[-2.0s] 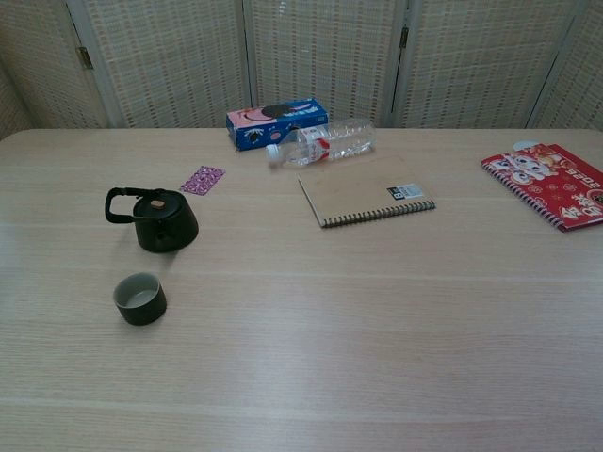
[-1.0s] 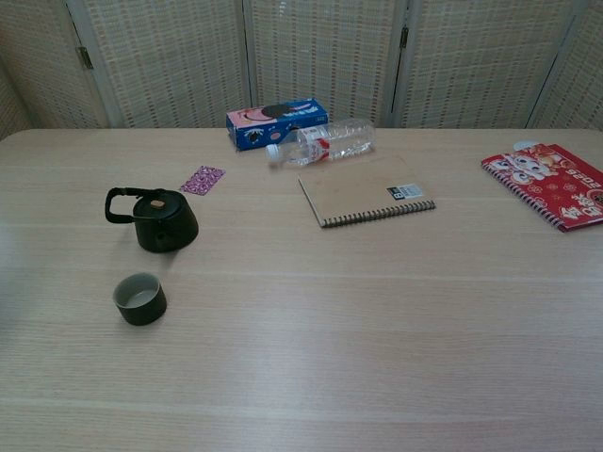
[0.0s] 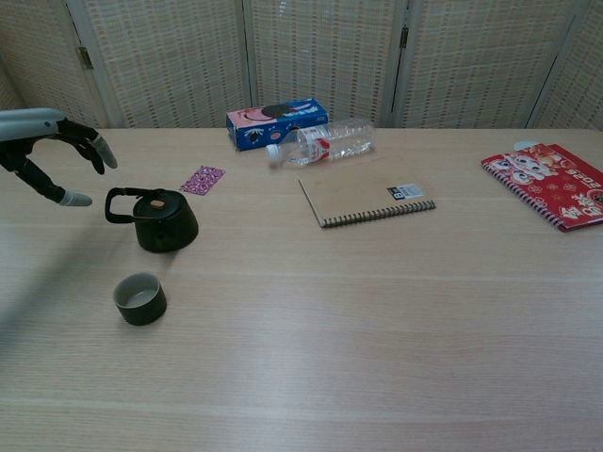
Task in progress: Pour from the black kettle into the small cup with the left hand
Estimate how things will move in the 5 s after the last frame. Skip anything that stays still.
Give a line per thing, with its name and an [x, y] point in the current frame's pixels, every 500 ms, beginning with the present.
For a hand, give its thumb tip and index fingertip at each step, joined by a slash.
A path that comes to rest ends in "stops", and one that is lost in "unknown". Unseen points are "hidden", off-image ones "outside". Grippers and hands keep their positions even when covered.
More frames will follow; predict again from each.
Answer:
black kettle: [162, 219] [162, 219] [162, 219] [163, 223] [162, 225] [162, 225] [162, 225] [162, 225] [160, 226] [155, 229] [147, 233]
left robot hand: [90, 202]/[115, 167] [122, 175]/[122, 172] [125, 197]/[122, 191] [121, 211]/[117, 202] [114, 200]/[111, 192] [129, 222]/[136, 207] [126, 239]/[131, 220] [125, 248]/[125, 226] [121, 260]/[117, 239] [117, 269]/[108, 251] [114, 272]/[93, 256]

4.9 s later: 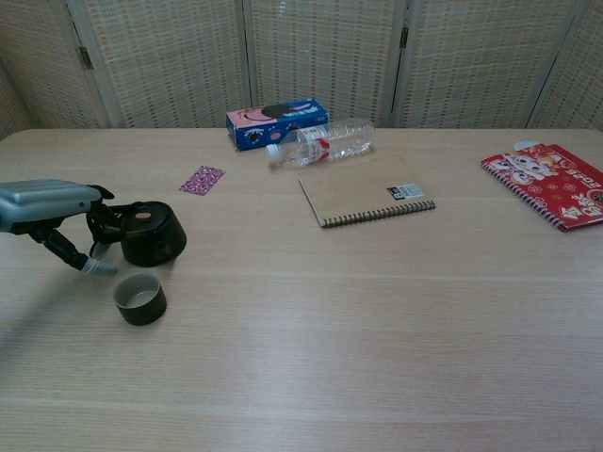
black kettle: [149, 233] [142, 233] [132, 236] [122, 242] [120, 233] [118, 218] [98, 212] [78, 217] [73, 233] [70, 239] [75, 240]
left robot hand: [115, 271]/[95, 256] [110, 274]/[83, 258] [118, 264]/[73, 240] [133, 238]/[84, 214] [137, 216]/[85, 192] [139, 187]/[83, 171] [120, 170]/[62, 162] [103, 170]/[44, 166] [101, 192]/[42, 184] [100, 202]/[44, 193] [109, 208]/[53, 200]

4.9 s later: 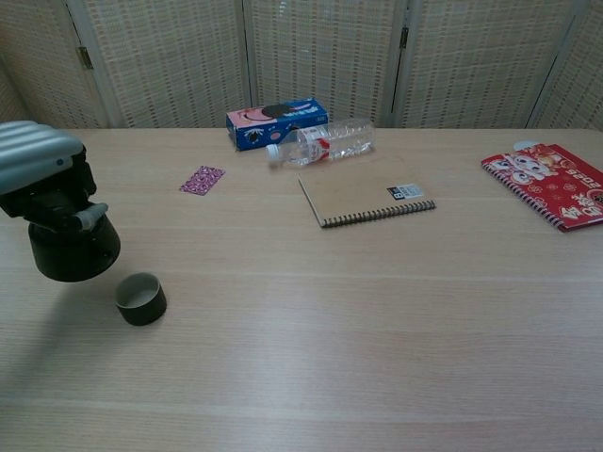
black kettle: [74, 240] [81, 238] [81, 237] [77, 231] [77, 226] [76, 222] [74, 219] [70, 218] [68, 221] [73, 231] [88, 240]
left robot hand: [106, 207]/[51, 199] [117, 214]/[62, 206] [122, 220]/[67, 214] [122, 218]/[69, 213] [123, 217]/[71, 211] [124, 215]/[72, 210] [123, 214]/[70, 208] [119, 213]/[67, 208] [118, 215]/[65, 210] [120, 219]/[66, 213] [120, 208]/[63, 204]

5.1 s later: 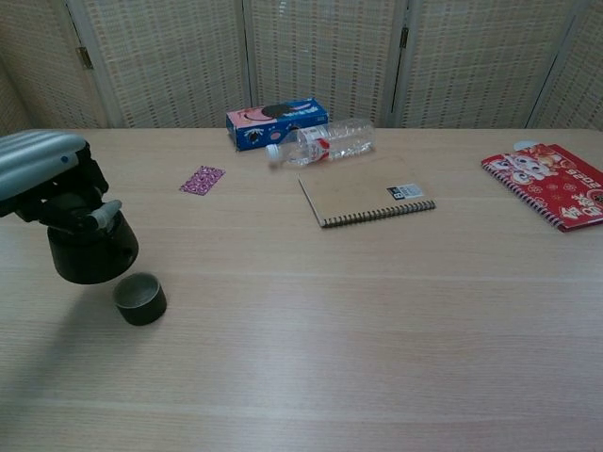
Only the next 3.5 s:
black kettle: [91, 241] [111, 226] [120, 222] [123, 221] [122, 226] [120, 231] stops
left robot hand: [120, 204]/[62, 202] [124, 174]/[66, 168] [140, 161]/[81, 165] [151, 162]/[92, 167] [158, 186]/[106, 180] [159, 197]/[118, 191] [150, 174]/[125, 182] [77, 175]/[73, 155]

